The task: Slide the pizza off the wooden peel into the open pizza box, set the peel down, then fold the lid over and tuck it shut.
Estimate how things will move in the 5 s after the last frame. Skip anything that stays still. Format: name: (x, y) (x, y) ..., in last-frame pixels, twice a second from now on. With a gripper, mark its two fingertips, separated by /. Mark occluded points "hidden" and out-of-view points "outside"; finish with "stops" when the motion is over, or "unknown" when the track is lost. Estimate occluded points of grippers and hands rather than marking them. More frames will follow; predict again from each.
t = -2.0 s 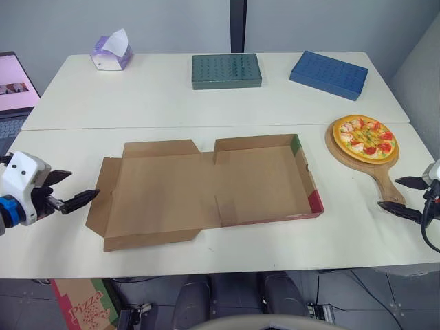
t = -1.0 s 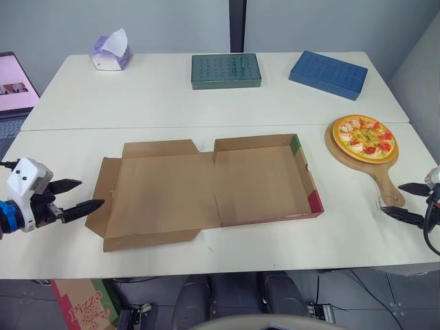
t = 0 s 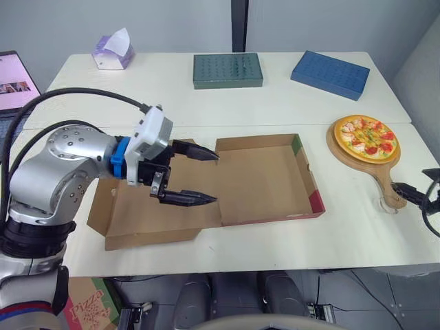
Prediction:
pizza: (365, 138) (365, 138) (362, 133) (357, 126) (326, 128) (295, 130) (280, 146) (268, 166) (259, 182) stops
wooden pizza peel: (364, 152) (364, 152) (362, 147) (360, 140) (332, 138) (304, 136) (315, 121) (336, 102) (358, 97) (377, 141) (375, 160)
left gripper: (219, 158)/(217, 199) (234, 162)/(229, 206) (223, 158)/(221, 200) (206, 152)/(208, 191) (194, 154)/(198, 192) (183, 156)/(188, 193) (184, 157)/(189, 194) (188, 157)/(193, 194) (198, 154)/(202, 193) (226, 146)/(228, 187) (228, 154)/(230, 193)
right gripper: (421, 171)/(391, 184) (386, 175)/(371, 180) (380, 171)/(370, 175) (380, 166)/(375, 168) (364, 156)/(358, 164) (348, 146)/(342, 160) (363, 133)/(354, 148) (386, 118)/(374, 133) (405, 118)/(391, 132) (403, 172)/(392, 177) (387, 186)/(379, 191)

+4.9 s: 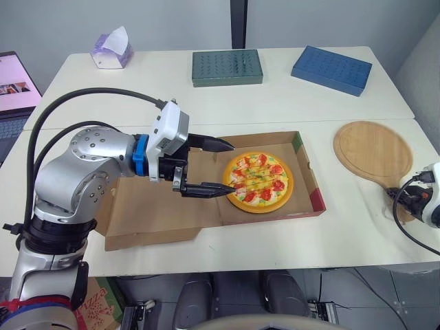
pizza: (259, 182) (260, 182) (261, 182) (262, 182) (262, 182) (262, 182) (267, 179) (255, 179) (242, 178) (232, 180) (223, 184)
cardboard pizza box: (204, 188) (204, 188) (204, 188) (204, 188) (204, 188) (204, 183) (205, 173) (199, 158) (193, 143) (200, 139) (214, 143)
left gripper: (234, 148)/(236, 190) (205, 177)/(206, 207) (175, 206)/(175, 224) (145, 234)/(144, 241) (123, 218)/(129, 245) (126, 225)/(128, 232) (131, 206)/(133, 211) (124, 175)/(125, 180) (118, 144)/(117, 148) (130, 119)/(128, 123) (154, 98)/(153, 102)
right gripper: (395, 188)/(385, 190) (358, 178)/(353, 192) (321, 167)/(321, 194) (284, 157)/(289, 195) (281, 155)/(288, 195) (280, 154)/(287, 195) (279, 148)/(282, 189) (283, 147)/(284, 172) (288, 146)/(286, 154) (286, 160)/(284, 162) (280, 185)/(279, 187)

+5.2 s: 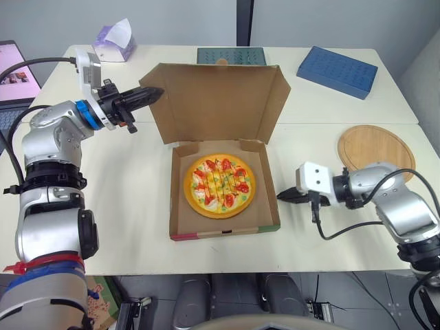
pizza: (219, 186) (219, 185) (218, 184) (221, 182) (225, 178) (226, 179) (228, 182) (230, 186) stops
cardboard pizza box: (219, 144) (218, 142) (217, 139) (222, 133) (230, 128) (233, 137) (235, 158) (236, 178) (239, 186) (229, 140) (231, 157)
left gripper: (164, 90)/(162, 93) (162, 87)/(160, 90) (161, 83)/(159, 87) (168, 77)/(166, 81) (178, 71)/(177, 76) (178, 85)/(179, 91) (176, 118)/(179, 124) (173, 151)/(178, 157) (177, 168)/(181, 174) (168, 181)/(190, 190) (135, 161)/(161, 168)
right gripper: (278, 195)/(276, 197) (278, 141)/(267, 146) (277, 99)/(262, 103) (279, 95)/(275, 97) (290, 94)/(286, 96) (294, 110)/(290, 112) (292, 132)/(288, 135) (290, 155)/(287, 159) (297, 164)/(292, 169) (291, 156)/(264, 169) (294, 146)/(266, 162)

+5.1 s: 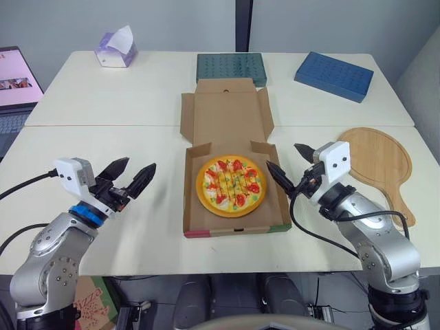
pizza: (230, 186) (230, 186) (233, 185) (249, 182) (259, 181) (260, 181) (269, 182) (280, 182) (277, 177) (276, 176) (273, 180)
cardboard pizza box: (232, 160) (232, 160) (233, 160) (238, 159) (242, 158) (243, 158) (249, 159) (253, 158) (249, 155) (248, 155) (239, 162)
left gripper: (129, 157)/(155, 164) (148, 186)/(162, 193) (176, 211)/(179, 215) (221, 224)/(221, 227) (211, 231)/(210, 233) (187, 232)/(186, 235) (172, 240)/(171, 243) (155, 253)/(154, 256) (166, 241)/(166, 244) (171, 238)/(171, 241) (169, 243)/(168, 245)
right gripper: (294, 144)/(266, 161) (296, 151)/(273, 172) (292, 160)/(273, 185) (291, 170)/(277, 200) (270, 191)/(259, 226) (252, 212)/(243, 239) (263, 226)/(257, 241) (284, 235)/(281, 239) (274, 212)/(269, 231) (260, 205)/(256, 217) (254, 211)/(250, 214)

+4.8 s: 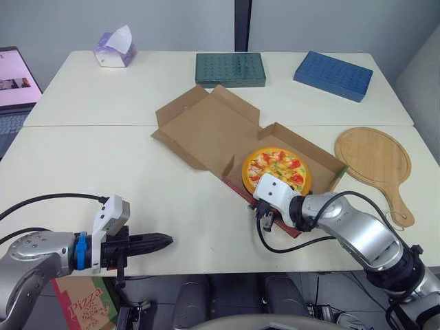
pizza: (276, 176) (268, 187) (264, 184) (264, 182) (263, 181) (264, 181) (265, 181) (263, 178) (254, 177) (249, 188) (234, 201)
cardboard pizza box: (248, 155) (226, 172) (212, 178) (212, 177) (212, 175) (211, 175) (209, 171) (200, 155) (195, 148) (204, 146) (221, 155)
left gripper: (173, 239)/(173, 241) (163, 249)/(162, 252) (155, 259)/(155, 262) (137, 247)/(137, 250) (123, 231)/(123, 238) (127, 203)/(127, 221) (137, 191)/(139, 197) (137, 167)/(139, 173) (132, 158)/(132, 163) (137, 139)/(135, 142) (163, 113)/(162, 117)
right gripper: (253, 204)/(250, 208) (255, 220)/(252, 223) (262, 219)/(260, 224) (258, 199)/(261, 225) (254, 181)/(261, 224) (252, 176)/(258, 219) (252, 175)/(257, 219) (253, 153)/(251, 194) (300, 132)/(298, 136) (302, 159)/(300, 162) (293, 199)/(294, 204)

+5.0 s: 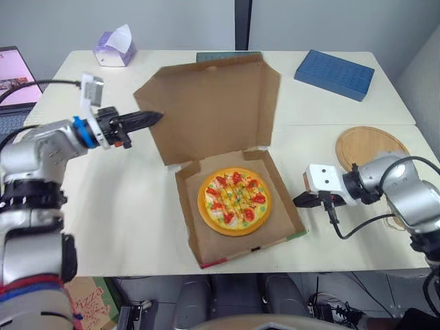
pizza: (234, 201) (228, 200) (227, 199) (227, 199) (230, 194) (234, 186) stops
cardboard pizza box: (221, 155) (225, 151) (225, 148) (226, 148) (230, 143) (236, 137) (234, 146) (236, 171) (243, 185) stops
left gripper: (163, 113)/(162, 117) (170, 105)/(169, 108) (172, 100)/(170, 103) (173, 99)/(171, 102) (181, 96)/(179, 99) (187, 91)/(186, 95) (182, 101)/(182, 106) (183, 142)/(185, 146) (184, 158)/(188, 164) (183, 163)/(187, 169) (179, 168)/(192, 181)
right gripper: (293, 199)/(294, 204) (284, 160)/(280, 170) (301, 105)/(277, 124) (293, 100)/(276, 106) (291, 97)/(287, 99) (297, 97)/(293, 100) (294, 109)/(290, 111) (293, 135)/(289, 138) (301, 159)/(296, 164) (300, 167)/(295, 172) (299, 169)/(293, 174)

